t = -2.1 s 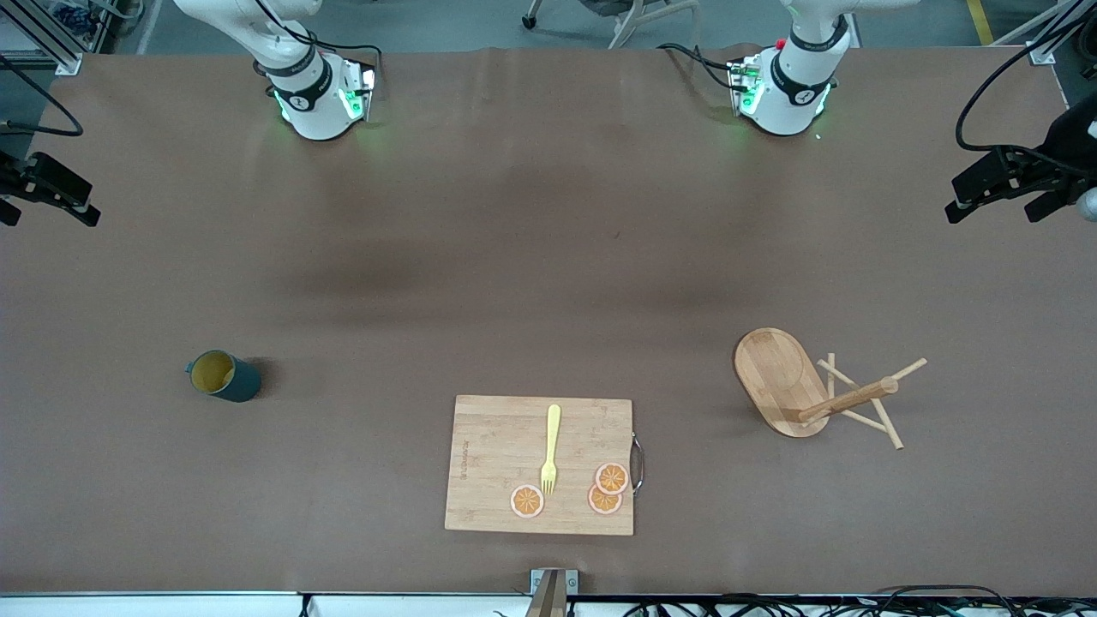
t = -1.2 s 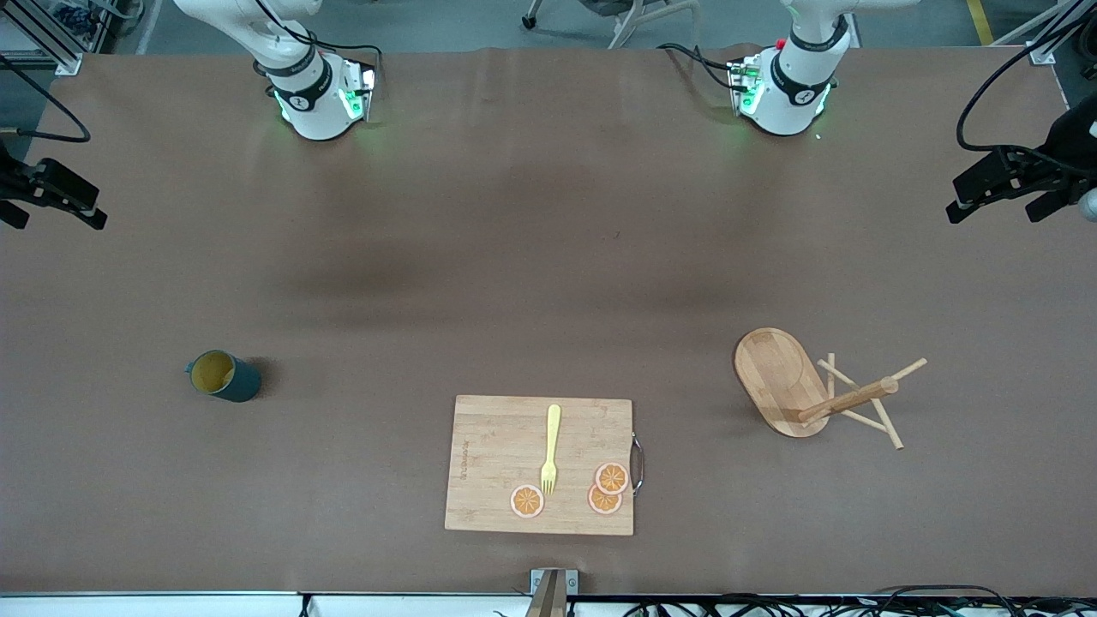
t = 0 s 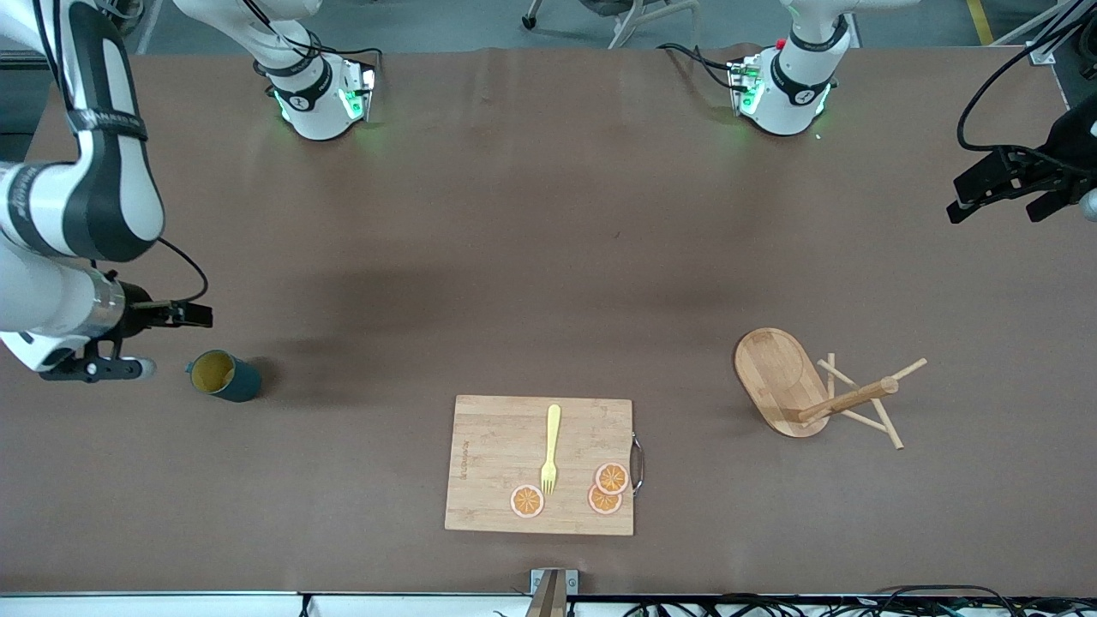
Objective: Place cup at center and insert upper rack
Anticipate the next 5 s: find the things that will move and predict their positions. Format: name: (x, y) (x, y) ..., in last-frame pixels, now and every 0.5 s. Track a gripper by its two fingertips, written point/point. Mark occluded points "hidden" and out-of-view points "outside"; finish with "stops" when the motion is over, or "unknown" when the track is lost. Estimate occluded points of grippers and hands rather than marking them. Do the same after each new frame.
teal mug: (225, 375) (225, 375) (225, 375) (225, 375) (227, 377) (243, 381) (349, 365) (508, 301) (557, 281) (590, 274) (596, 266)
robot's right gripper: (150, 322)/(207, 321) (193, 359)/(244, 357) (212, 376)/(257, 374) (222, 373)/(256, 375) (234, 371)/(249, 371) (253, 376)/(255, 377) (361, 360)/(363, 360) (508, 290)/(510, 289) (572, 268)/(573, 268) (608, 263)/(610, 263) (614, 257)/(616, 257)

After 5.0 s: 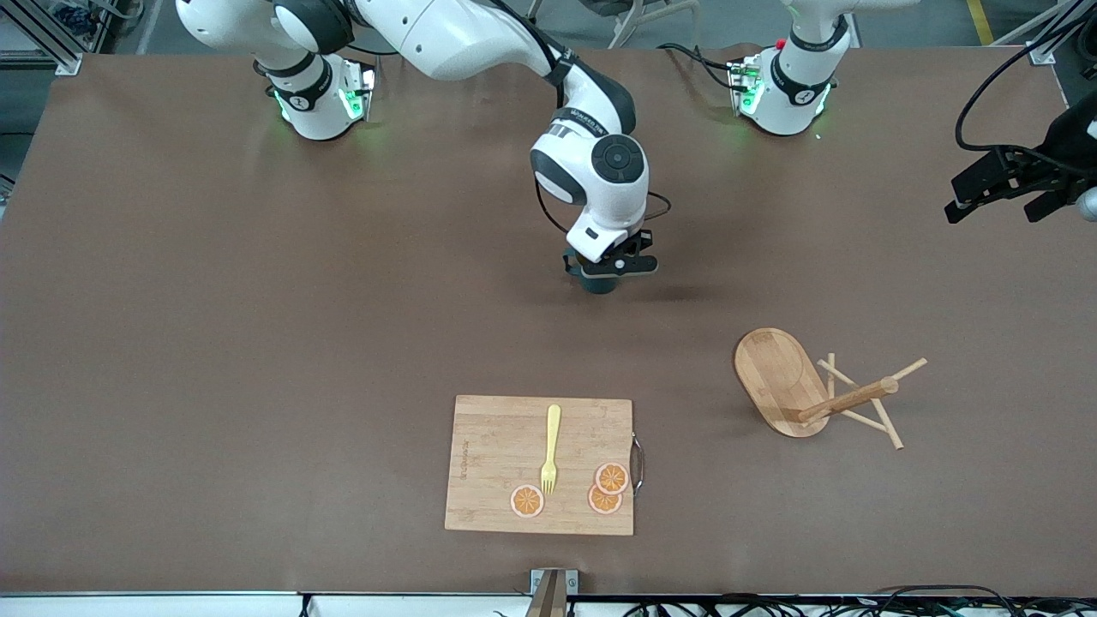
robot's left gripper: (951, 217)/(1025, 216) (951, 217)/(1025, 216) (948, 217)/(1021, 216) (910, 212)/(985, 215) (801, 205)/(871, 202) (706, 207)/(771, 200) (632, 216)/(691, 205) (591, 240)/(645, 228) (561, 242)/(612, 229) (531, 235)/(577, 223) (526, 231)/(569, 220)
robot's right gripper: (614, 257)/(616, 257) (600, 259)/(627, 257) (534, 263)/(591, 268) (322, 295)/(387, 312) (72, 329)/(144, 336) outside/(62, 290) (2, 269)/(74, 274) (3, 266)/(74, 270) (21, 238)/(91, 241) stops

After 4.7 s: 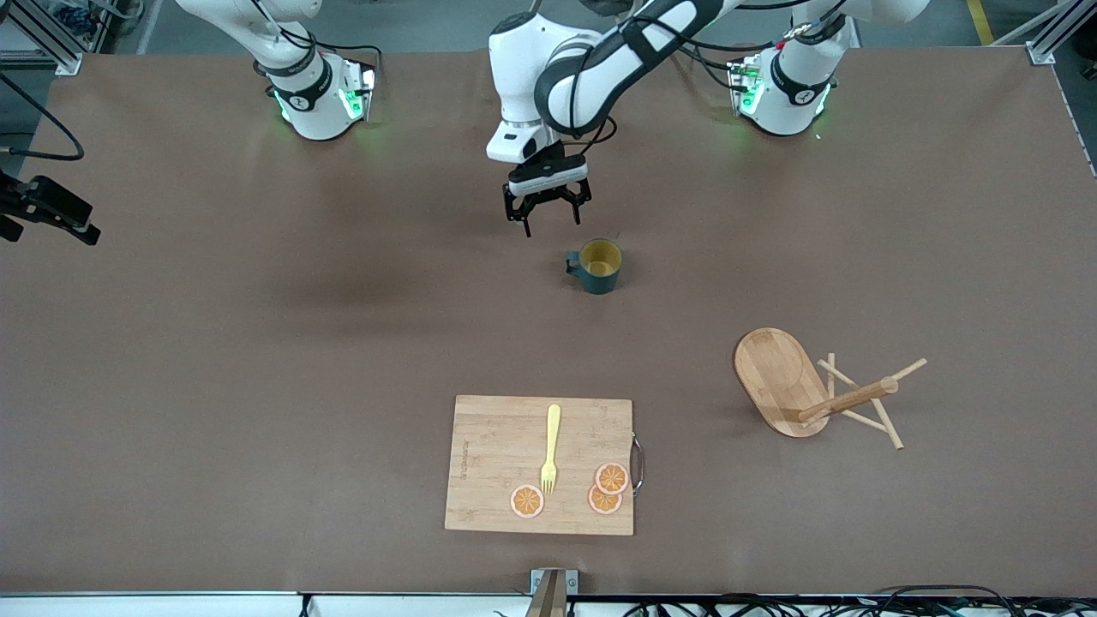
teal mug: (596, 266) (596, 266) (596, 266) (596, 266) (596, 266) (596, 266) (596, 266) (595, 266) (583, 269) (578, 269) (567, 267)
robot's left gripper: (530, 233)/(575, 222) (525, 228)/(568, 218) (532, 234)/(573, 224) (537, 245)/(577, 235) (533, 256)/(573, 248) (530, 261)/(570, 254) (531, 270)/(570, 264) (534, 276)/(573, 271) (543, 282)/(560, 280) (549, 282)/(553, 282) (540, 282)/(542, 281)

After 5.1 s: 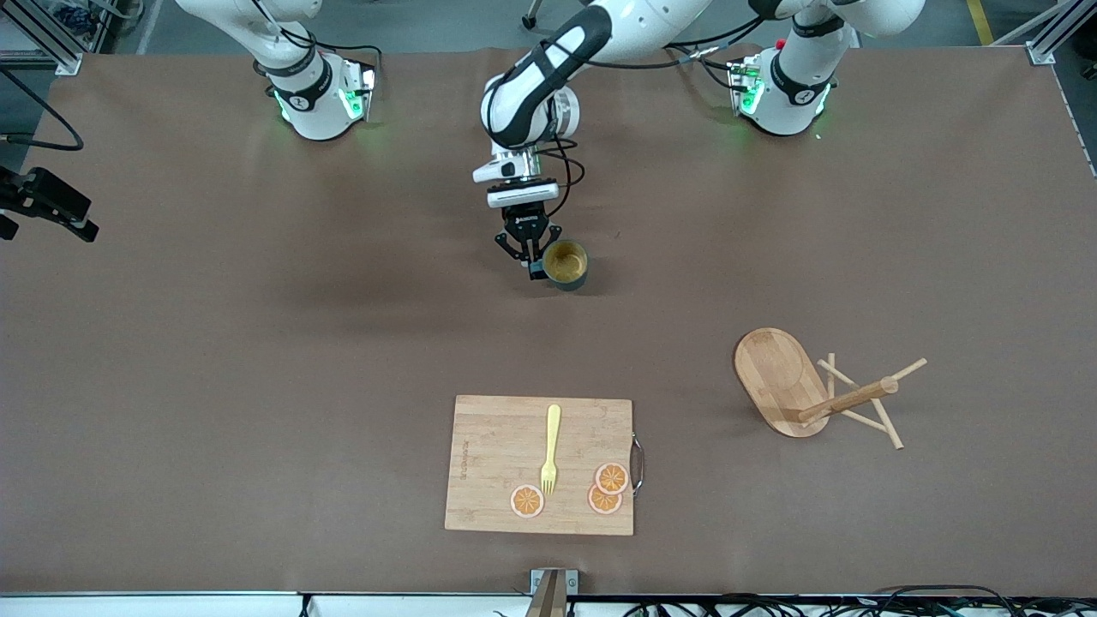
teal mug: (564, 266) (570, 257) (585, 248) (644, 241) (705, 238) (750, 237) (773, 243) (776, 259) (779, 295) (783, 329) (786, 344)
robot's left gripper: (535, 279)/(537, 279) (522, 270)/(525, 269) (534, 264)/(537, 263) (587, 257)/(589, 255) (652, 255)/(654, 253) (721, 257)/(722, 255) (753, 271)/(754, 268) (774, 294)/(773, 291) (781, 326)/(780, 323) (788, 374)/(787, 371) (793, 385)/(792, 382)

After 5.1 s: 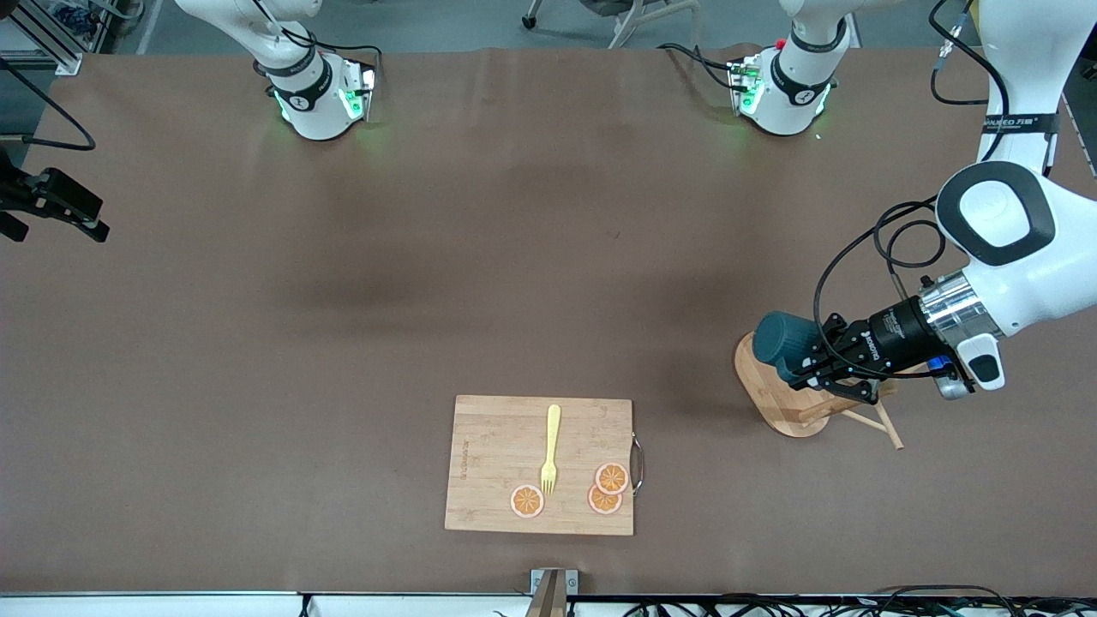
teal mug: (787, 346) (795, 354) (811, 360) (815, 368) (816, 379) stops
robot's left gripper: (793, 386)/(792, 383) (801, 394)/(800, 391) (820, 400)/(819, 397) (821, 402)/(820, 399) (852, 425)/(837, 391) (879, 436)/(865, 383) (903, 417)/(902, 367) (924, 340)/(949, 302) (966, 259)/(1018, 244) (998, 234)/(1063, 227) (1007, 232)/(1076, 226)

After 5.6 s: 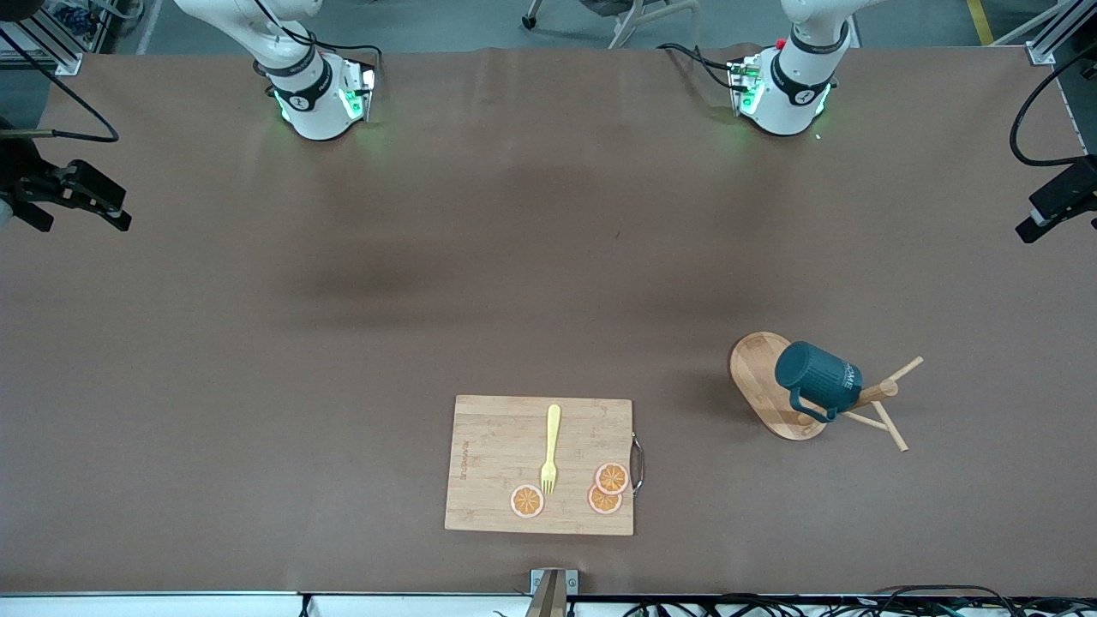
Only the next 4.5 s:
robot's left gripper: (1024, 237)/(1095, 231) (1022, 244)/(1091, 237) (1014, 243)/(1084, 238) (1007, 242)/(1077, 238) (1001, 242)/(1071, 239) (1013, 242)/(1086, 237) (1019, 243)/(1094, 236) (1014, 239)/(1089, 232) (989, 226)/(1062, 224) (981, 227)/(1054, 229)

